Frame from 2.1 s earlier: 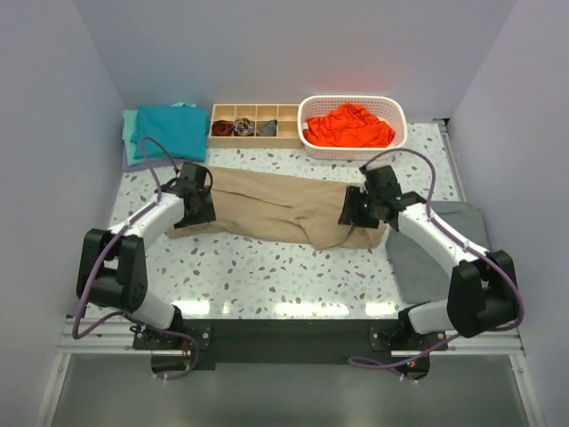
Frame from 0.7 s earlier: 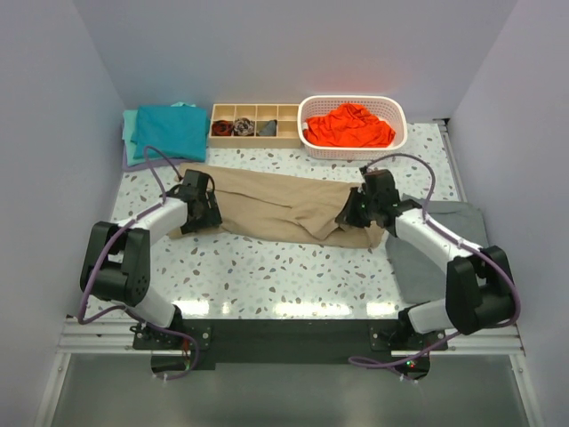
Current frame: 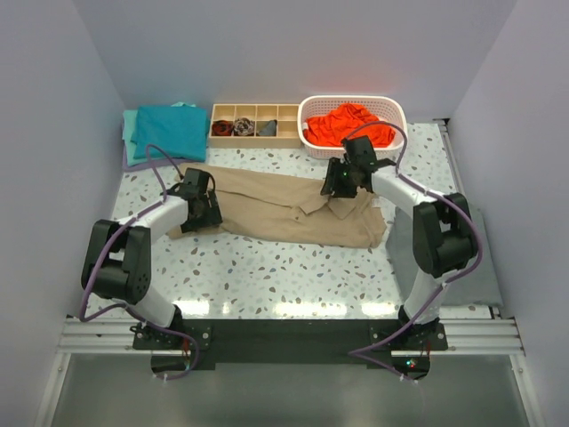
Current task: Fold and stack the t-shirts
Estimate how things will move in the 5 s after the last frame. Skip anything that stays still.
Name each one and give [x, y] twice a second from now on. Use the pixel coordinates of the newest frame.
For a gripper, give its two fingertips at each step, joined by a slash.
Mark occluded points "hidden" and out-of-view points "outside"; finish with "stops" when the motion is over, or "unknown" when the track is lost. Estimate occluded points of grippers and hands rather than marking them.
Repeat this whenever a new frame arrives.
tan t-shirt: [279, 208] [279, 208] [279, 208] [279, 208] [279, 208] [279, 208] [279, 208] [279, 208] [279, 208] [280, 214] [281, 221]
robot's left gripper: [194, 229]/[216, 223] [194, 229]/[216, 223] [192, 219]/[220, 211] [193, 219]/[221, 211] [196, 218]/[224, 211] [197, 219]/[225, 212] [198, 221]/[226, 214] [196, 221]/[224, 214] [202, 202]/[229, 194] [207, 202]/[234, 195] [215, 234]/[243, 227]
robot's right gripper: [323, 193]/[334, 195] [328, 197]/[341, 198] [317, 210]/[330, 211] [314, 177]/[327, 178] [328, 209]/[342, 209] [325, 215]/[339, 216] [327, 198]/[341, 199] [341, 180]/[354, 181] [337, 203]/[351, 205] [336, 204]/[350, 206] [340, 197]/[354, 199]

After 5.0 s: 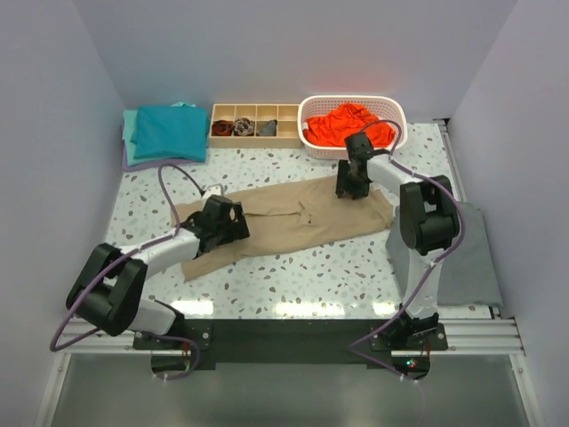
tan t-shirt: [281, 222] [280, 239] [279, 246] [278, 248] [274, 250] [271, 252] [278, 251] [280, 251] stops
robot's left gripper: [218, 239]/[246, 232] [239, 280]/[268, 279] [241, 219]/[272, 218] [246, 226]/[275, 230] [262, 250]/[291, 255] [277, 277]/[305, 284] [276, 228]/[307, 234] [252, 186]/[283, 189] [269, 184]/[295, 187] [273, 175]/[297, 179] [272, 163]/[295, 168]
robot's right gripper: [340, 196]/[354, 197] [328, 183]/[341, 183] [342, 172]/[357, 173] [340, 200]/[354, 200] [309, 189]/[323, 187] [279, 183]/[293, 179] [285, 182]/[299, 177] [312, 202]/[328, 197] [301, 281]/[313, 273] [282, 316]/[294, 305] [287, 315]/[300, 304]

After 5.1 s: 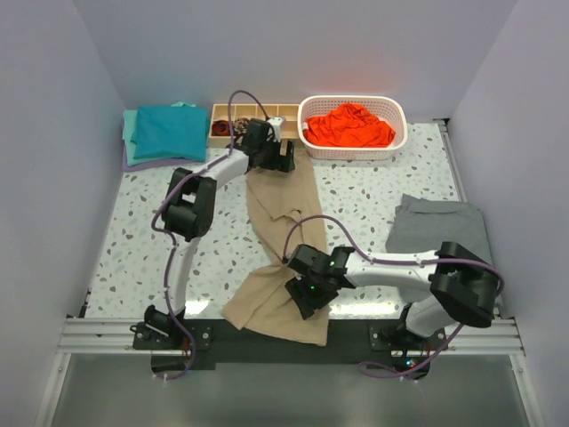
robot's left gripper: [270, 163]/[293, 167] [257, 158]/[281, 162] [257, 149]/[281, 153] [275, 191]/[297, 193] [272, 173]/[295, 178] [264, 168]/[289, 175] [244, 209]/[273, 213] [221, 221]/[251, 221] [219, 226]/[250, 225] stops
robot's right gripper: [303, 317]/[317, 307] [333, 311]/[349, 302] [319, 261]/[339, 252] [323, 246]/[343, 239] [314, 303]/[331, 294] [311, 296]/[328, 285] [297, 307]/[311, 299] [267, 334]/[280, 326] [269, 333]/[272, 331] [276, 327]/[276, 327] [292, 332]/[292, 332]

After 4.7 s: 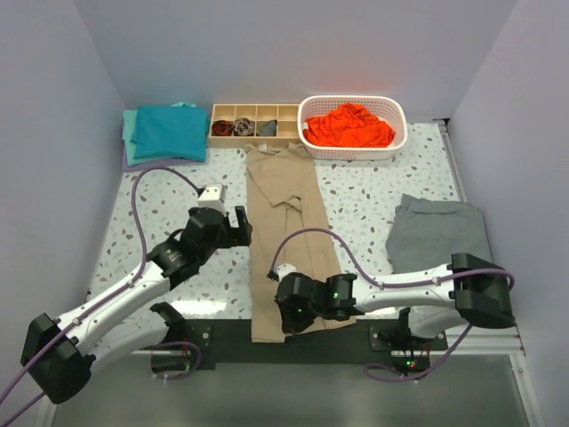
robot's left gripper: [220, 227]/[250, 227] [221, 228]/[251, 228] [238, 243]/[266, 247] [235, 253]/[265, 255] [237, 288]/[265, 292] [248, 311]/[274, 317] [255, 318]/[280, 326] [256, 321]/[279, 328] [254, 338]/[270, 342] [240, 336]/[259, 338] [242, 331]/[263, 334]
robot's right gripper: [284, 330]/[284, 330] [293, 335]/[305, 328] [329, 299]/[348, 292] [330, 307]/[346, 301] [340, 302]/[363, 296] [337, 307]/[360, 305] [336, 315]/[353, 315] [340, 317]/[355, 318] [349, 318]/[356, 318] [345, 317]/[359, 317] [346, 313]/[360, 313]

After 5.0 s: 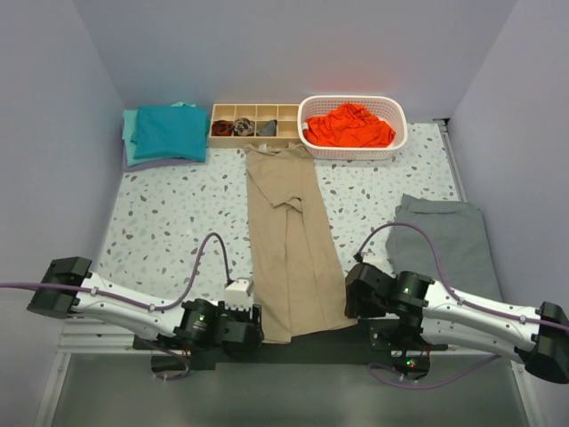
tan t-shirt: [293, 248] [293, 248] [293, 248] [293, 248] [292, 248] [290, 248] [289, 239] [288, 223] [288, 215] [289, 211] [289, 210]
robot's left gripper: [242, 331]/[263, 334] [245, 314]/[271, 315] [255, 313]/[276, 316] [259, 317]/[271, 319] [259, 318]/[266, 319] [260, 321]/[260, 321] [259, 307]/[259, 307] [259, 269]/[260, 269] [256, 249]/[257, 249] [260, 230]/[260, 230] [239, 219]/[267, 215]
robot's right gripper: [346, 313]/[360, 313] [346, 314]/[360, 313] [346, 314]/[361, 313] [351, 314]/[357, 313] [350, 316]/[352, 316] [343, 310]/[343, 310] [333, 291]/[333, 291] [328, 263]/[328, 263] [323, 242]/[323, 242] [322, 225]/[322, 225] [320, 204]/[327, 202]

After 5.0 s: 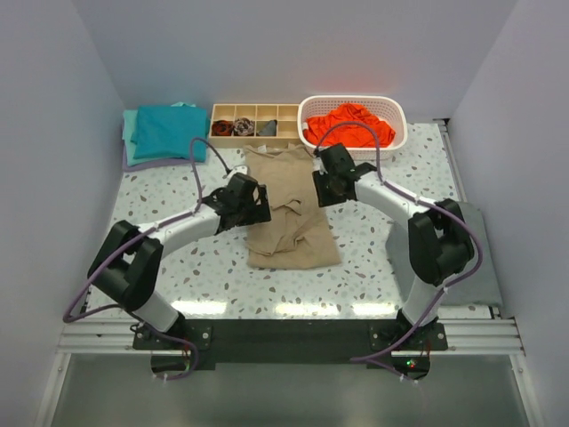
robot's left gripper: [239, 219]/[267, 215] [238, 235]/[265, 233] [247, 252]/[272, 253] [245, 247]/[270, 249] [244, 241]/[271, 243] [244, 239]/[271, 242] [238, 251]/[265, 253] [244, 241]/[268, 243] [257, 242]/[262, 242] [262, 219]/[263, 219] [243, 219]/[270, 216]
robot's right gripper: [320, 204]/[327, 202] [312, 221]/[320, 219] [291, 245]/[298, 242] [283, 254]/[290, 252] [273, 235]/[279, 233] [284, 213]/[294, 211] [290, 193]/[302, 189] [298, 207]/[310, 204] [301, 209]/[313, 205] [306, 214]/[319, 210] [310, 220]/[323, 216]

